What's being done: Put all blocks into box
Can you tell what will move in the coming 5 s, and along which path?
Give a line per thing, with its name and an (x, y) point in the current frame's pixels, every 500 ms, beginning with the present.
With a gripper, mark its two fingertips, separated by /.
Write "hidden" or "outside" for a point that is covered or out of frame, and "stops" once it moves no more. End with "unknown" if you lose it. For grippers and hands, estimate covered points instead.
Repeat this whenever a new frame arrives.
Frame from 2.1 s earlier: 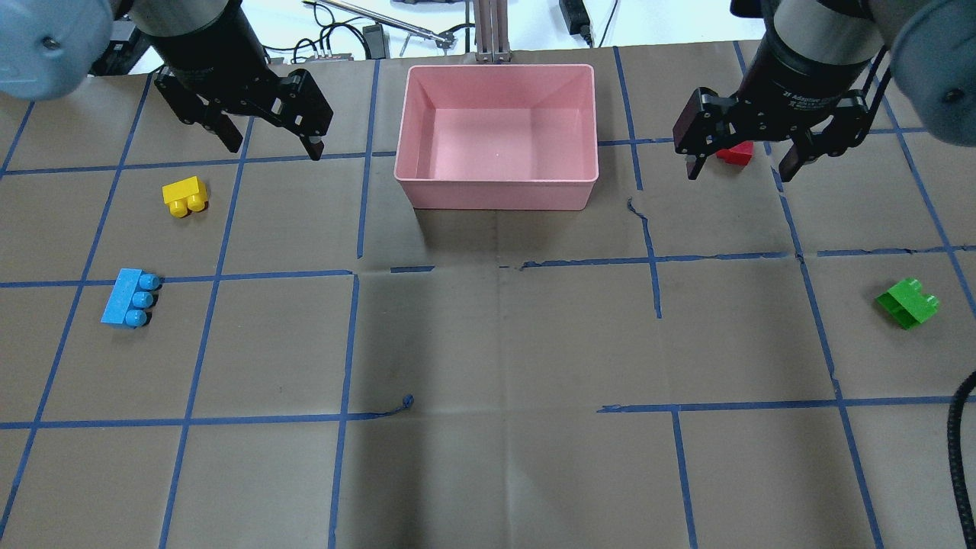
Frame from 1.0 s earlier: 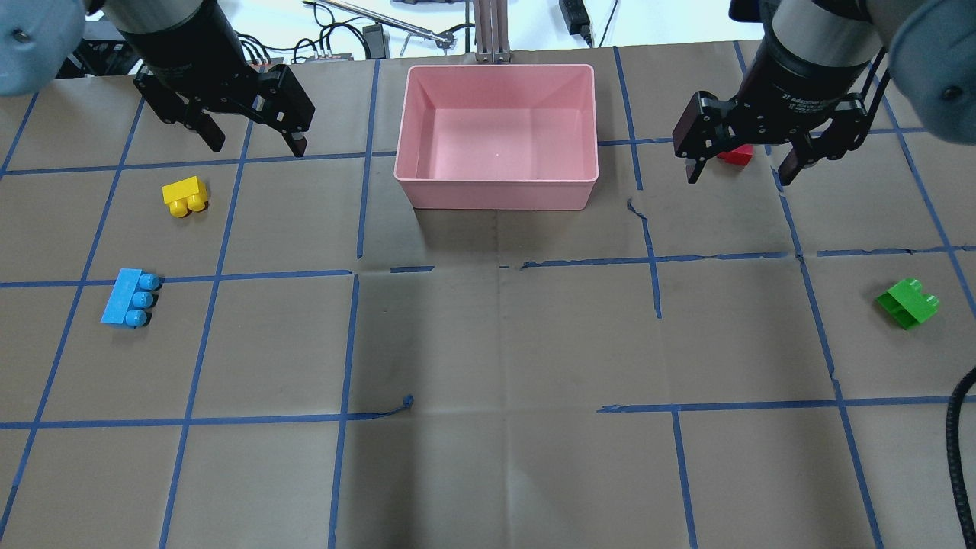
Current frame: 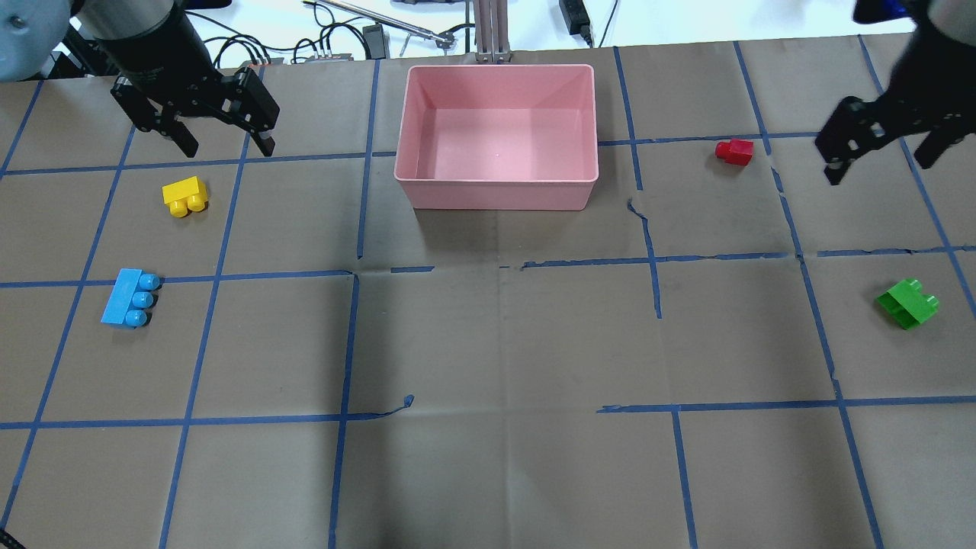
blue block: (131, 297) (131, 297) (131, 297) (131, 298) (129, 300) (127, 295) (140, 260) (204, 202) (320, 146) (423, 124) (456, 157)
green block: (907, 302) (907, 302) (907, 302) (907, 302) (907, 302) (907, 302) (907, 302) (907, 302) (911, 291) (919, 262) (932, 172)
robot's left gripper: (194, 154)/(264, 152) (119, 199)/(176, 200) (77, 248)/(125, 256) (93, 272)/(138, 283) (111, 280)/(152, 293) (120, 285)/(153, 296) (126, 265)/(152, 275) (204, 187)/(227, 203) (336, 116)/(355, 138) (431, 106)/(447, 131) (412, 95)/(438, 130)
robot's right gripper: (833, 179)/(917, 165) (932, 184)/outside outside outside outside (932, 299)/(970, 272) (904, 306)/(940, 283) (891, 308)/(925, 285) (892, 302)/(916, 285) (900, 264)/(925, 246) (910, 173)/(942, 153)

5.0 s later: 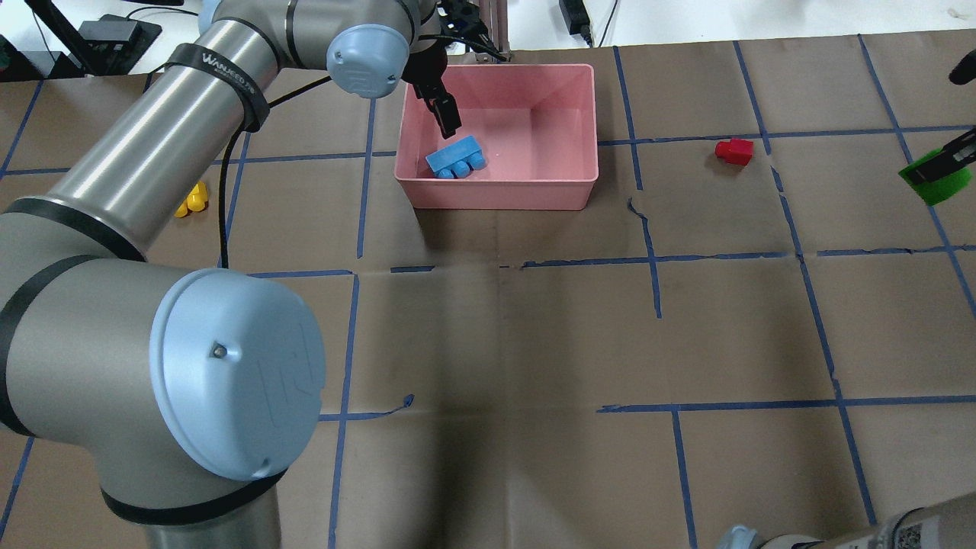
green block: (935, 175) (868, 99) (697, 69) (570, 99) (542, 141) (537, 148) stops
yellow block: (185, 195) (185, 195) (185, 195) (185, 195) (187, 195) (189, 195) (189, 195) (188, 195) (190, 192) (209, 163) (270, 122)
robot's left gripper: (417, 96)/(442, 132) (291, 91)/(321, 123) (212, 120)/(229, 156) (173, 151)/(181, 190) (174, 172)/(184, 211) (178, 178)/(188, 216) (181, 180)/(190, 216) (183, 185)/(189, 209) (185, 183)/(189, 200) (204, 151)/(209, 168) (261, 108)/(272, 124)
robot's right gripper: (911, 176)/(942, 156) (843, 93)/(881, 79) (665, 61)/(705, 54) (542, 93)/(578, 92) (523, 113)/(564, 112) (528, 100)/(581, 97) (593, 86)/(656, 81) (705, 98)/(767, 92) (717, 124)/(764, 105) (715, 140)/(741, 108) (717, 157)/(732, 122)

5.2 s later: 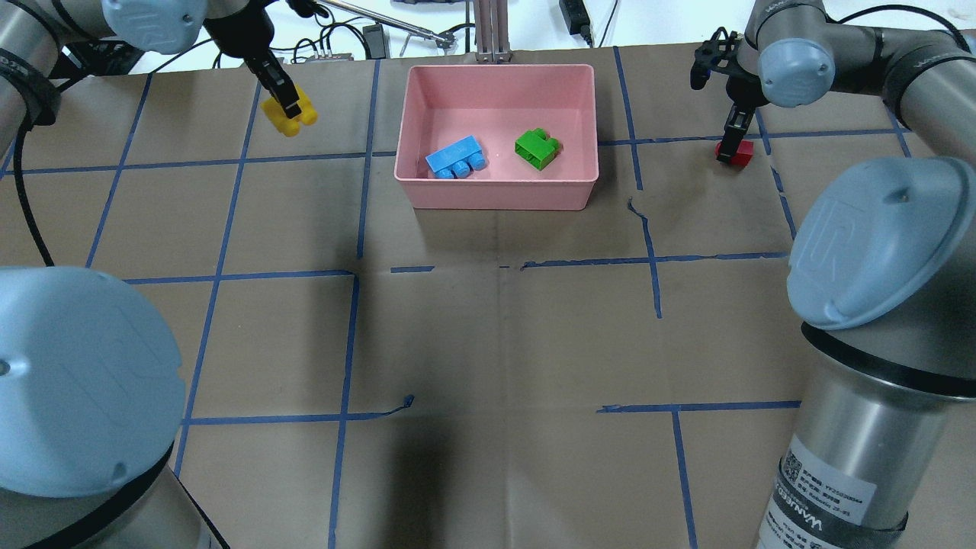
yellow block: (288, 110) (383, 114) (455, 142) (471, 175) stops
red block: (735, 151) (735, 151) (737, 143) (729, 124) (674, 115) (619, 107) (566, 116) (520, 151) (497, 174) stops
robot's left gripper: (283, 99)/(295, 114) (381, 98)/(397, 111) (443, 114)/(464, 129) (420, 100)/(460, 129) (367, 94)/(411, 119) (342, 94)/(390, 116) (301, 95)/(362, 107) (261, 80)/(330, 88) (233, 72)/(308, 79) (223, 76)/(300, 84) (223, 77)/(300, 85)
robot's right gripper: (722, 161)/(736, 126) (730, 168)/(741, 138) (733, 158)/(738, 145) (742, 125)/(749, 111) (736, 87)/(751, 76) (636, 91)/(657, 86) (541, 122)/(562, 123) (518, 132)/(555, 135) (514, 124)/(567, 128) (583, 119)/(642, 124) (666, 163)/(740, 164)

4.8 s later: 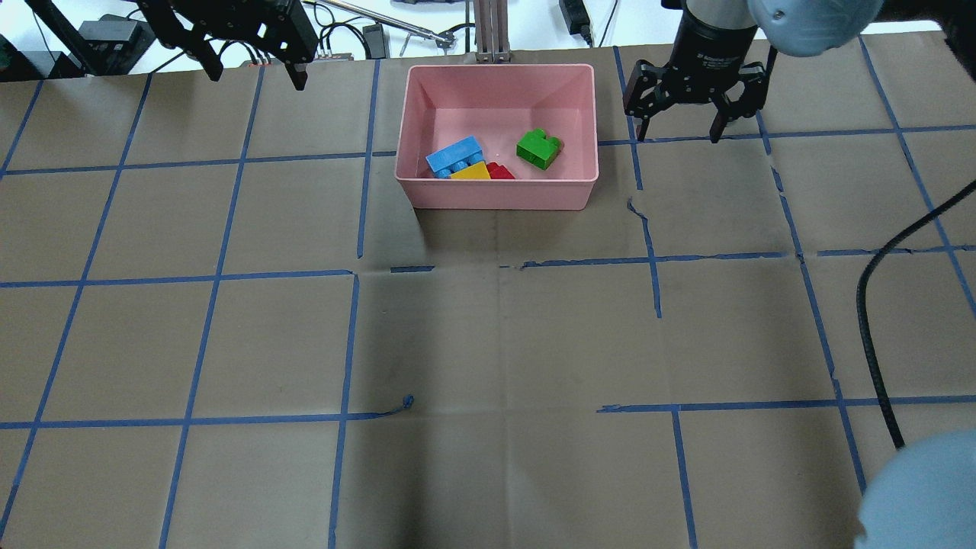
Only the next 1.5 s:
robot's right gripper: (641, 142)/(708, 144) (689, 185)/(772, 185) stops

